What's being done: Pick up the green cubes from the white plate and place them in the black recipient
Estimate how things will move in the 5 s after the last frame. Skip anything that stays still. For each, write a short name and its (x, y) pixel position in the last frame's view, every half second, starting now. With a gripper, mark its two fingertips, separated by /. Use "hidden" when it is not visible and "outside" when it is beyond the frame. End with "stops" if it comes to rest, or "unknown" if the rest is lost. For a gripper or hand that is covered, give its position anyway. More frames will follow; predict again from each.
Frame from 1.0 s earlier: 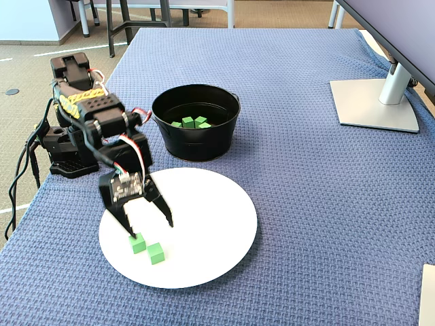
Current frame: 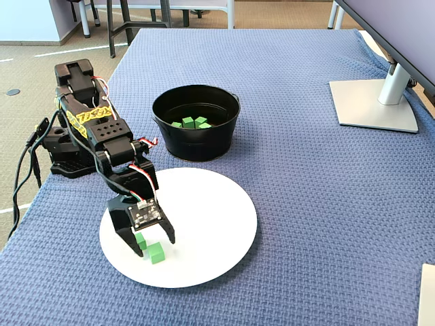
green cube: (156, 253) (153, 255) (167, 213) (204, 131) (216, 103) hidden hidden hidden hidden hidden hidden
green cube: (137, 243) (137, 243) (137, 243) (137, 243) (137, 243) (137, 243) (137, 243) (137, 243) (137, 243) (137, 243) (133, 227)
gripper: (144, 261)/(164, 253) (146, 260)/(149, 259) (151, 220)/(155, 219) (204, 119)/(206, 117) (212, 97)/(215, 96) (208, 111)/(227, 99) (157, 198)/(176, 189) (148, 215)/(167, 207) (125, 243)/(145, 236) (124, 256)/(141, 250) (128, 249)/(131, 248)

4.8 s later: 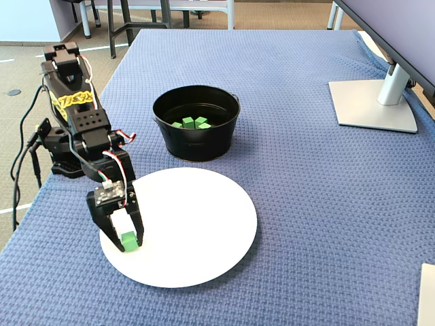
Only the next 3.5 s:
green cube: (129, 241) (139, 205) (185, 133) (210, 101) (205, 117) hidden hidden hidden
gripper: (125, 255)/(128, 253) (136, 217)/(139, 217) (195, 123)/(198, 122) (209, 102)/(211, 101) (197, 99)/(214, 93) (158, 97)/(158, 97) (140, 124)/(140, 124) (139, 127)/(139, 127)

